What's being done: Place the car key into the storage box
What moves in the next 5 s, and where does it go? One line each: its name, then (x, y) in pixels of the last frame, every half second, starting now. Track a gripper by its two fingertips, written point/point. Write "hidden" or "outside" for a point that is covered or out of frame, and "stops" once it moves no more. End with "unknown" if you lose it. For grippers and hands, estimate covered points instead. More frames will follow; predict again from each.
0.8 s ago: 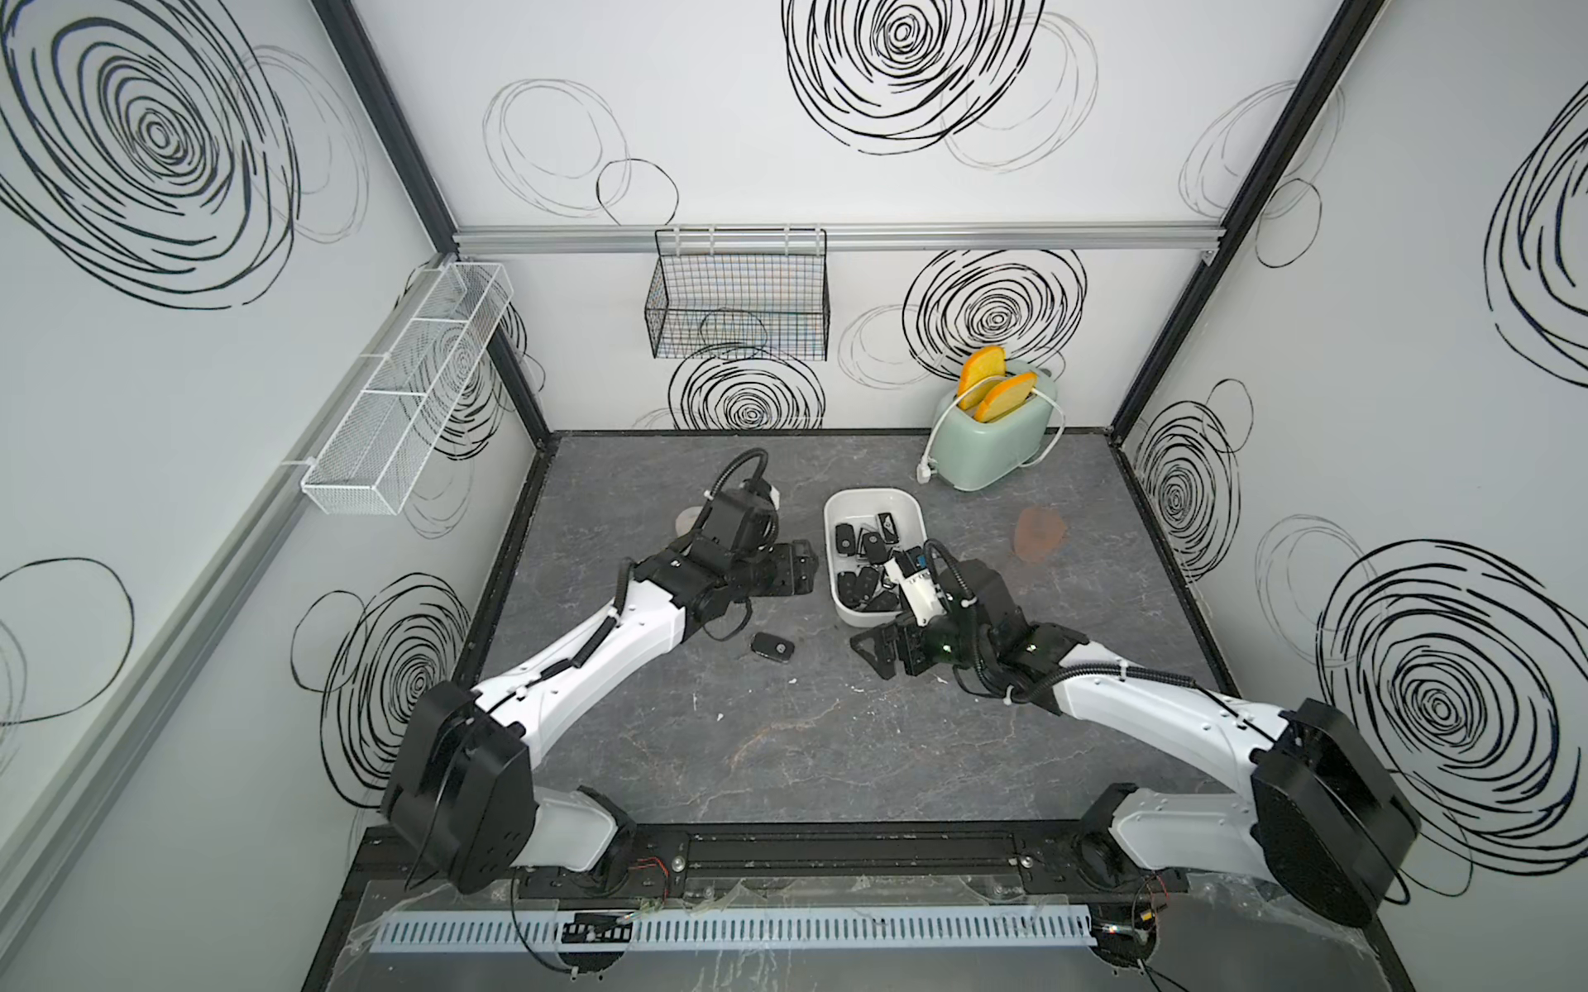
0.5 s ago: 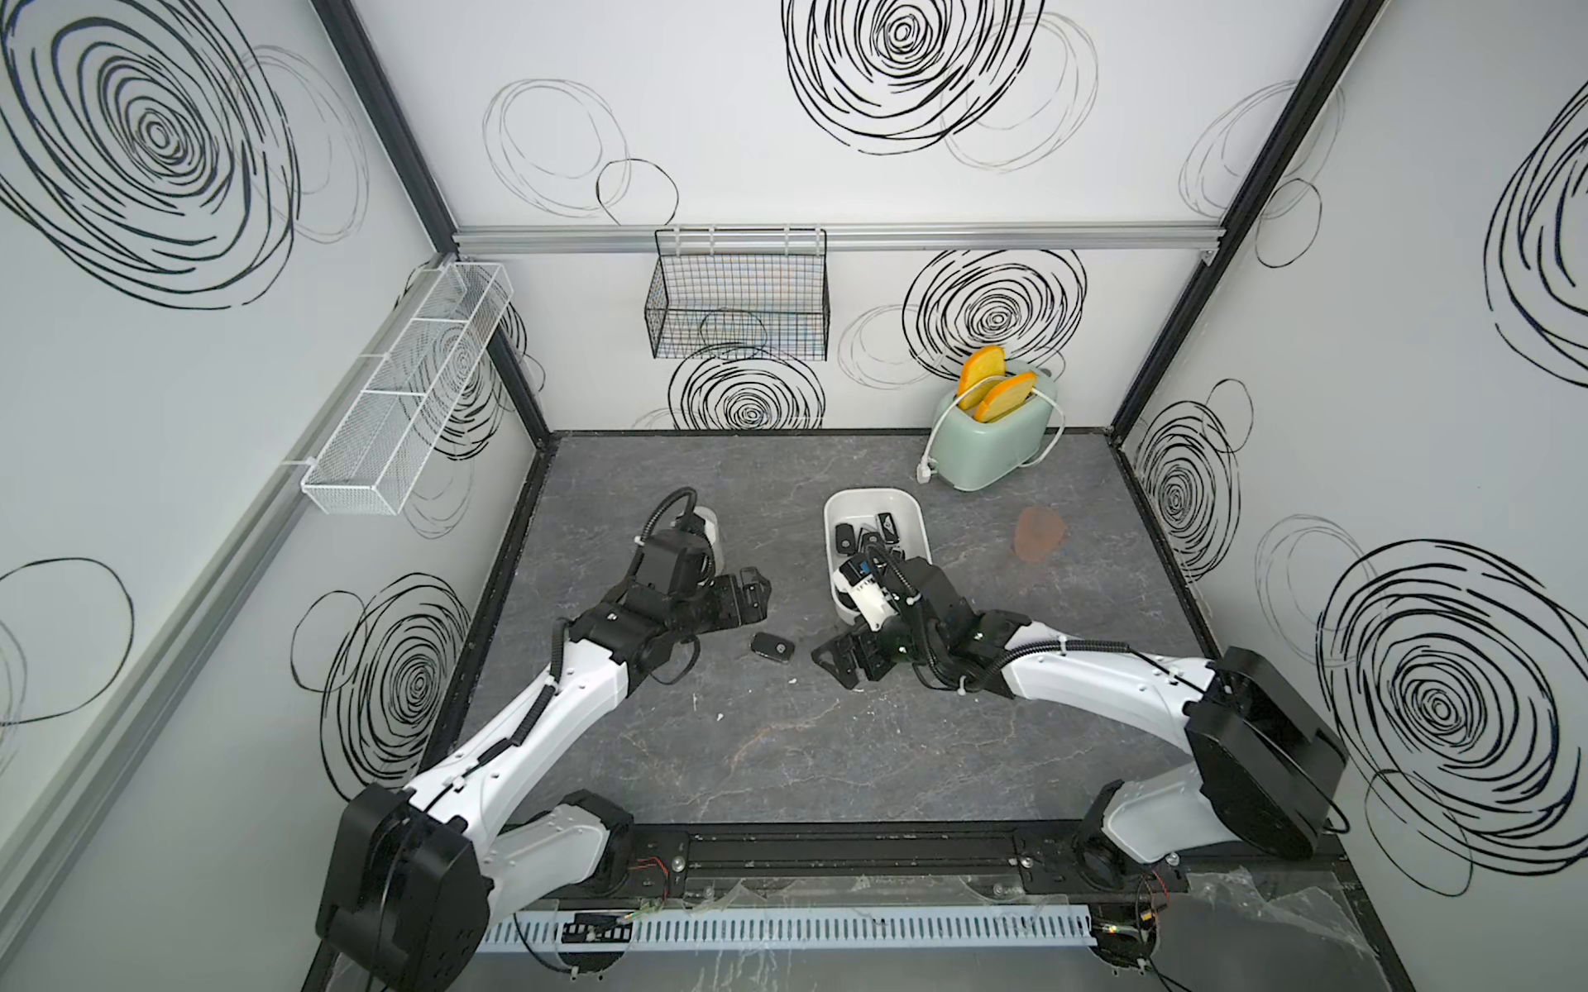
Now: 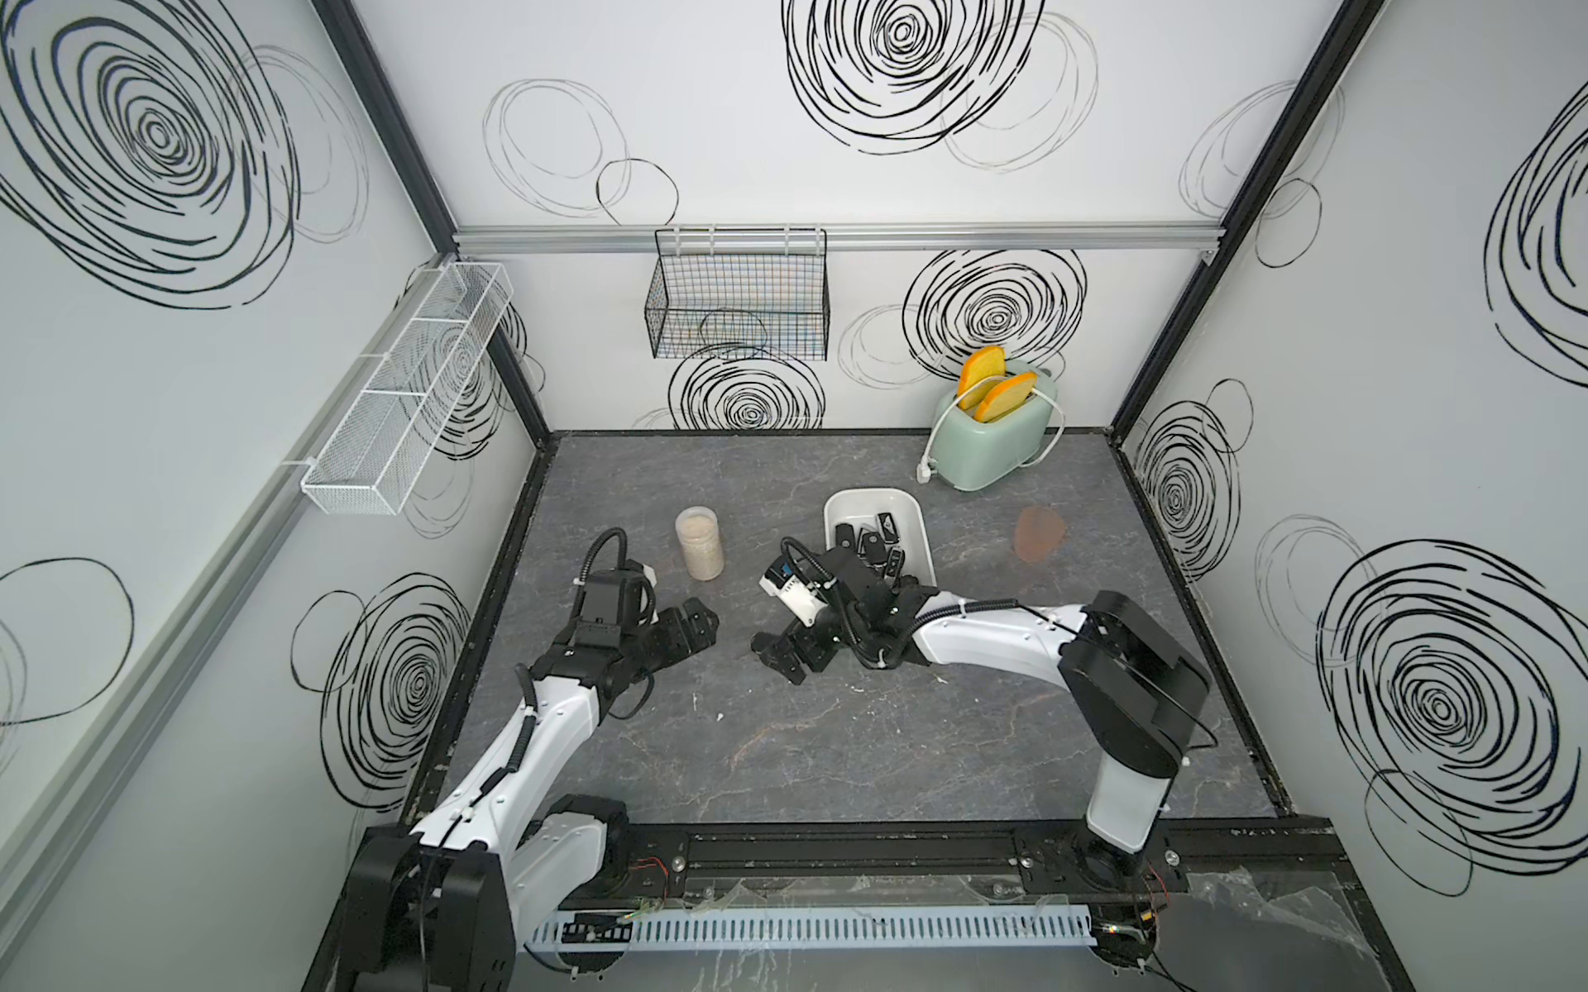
black car key: (772, 645) (772, 645) (772, 645) (772, 645) (786, 612) (814, 594) (844, 587) (868, 580) stops
left gripper: (715, 640)/(702, 605) (705, 635)/(695, 605) (705, 635)/(695, 605) (705, 635)/(695, 605) (721, 639)/(713, 607) (745, 643)/(740, 610) (769, 648)/(769, 614) (788, 653)/(790, 619) (713, 617)/(708, 582) (679, 618)/(670, 583) (682, 592)/(672, 574)
right gripper: (791, 682)/(759, 655) (784, 677)/(754, 650) (790, 675)/(754, 646) (791, 675)/(752, 645) (802, 638)/(766, 601) (825, 618)/(798, 581) (851, 608)/(833, 575) (871, 600)/(860, 570) (924, 574)/(918, 541) (1009, 602)/(1014, 569) (1024, 608)/(1033, 573)

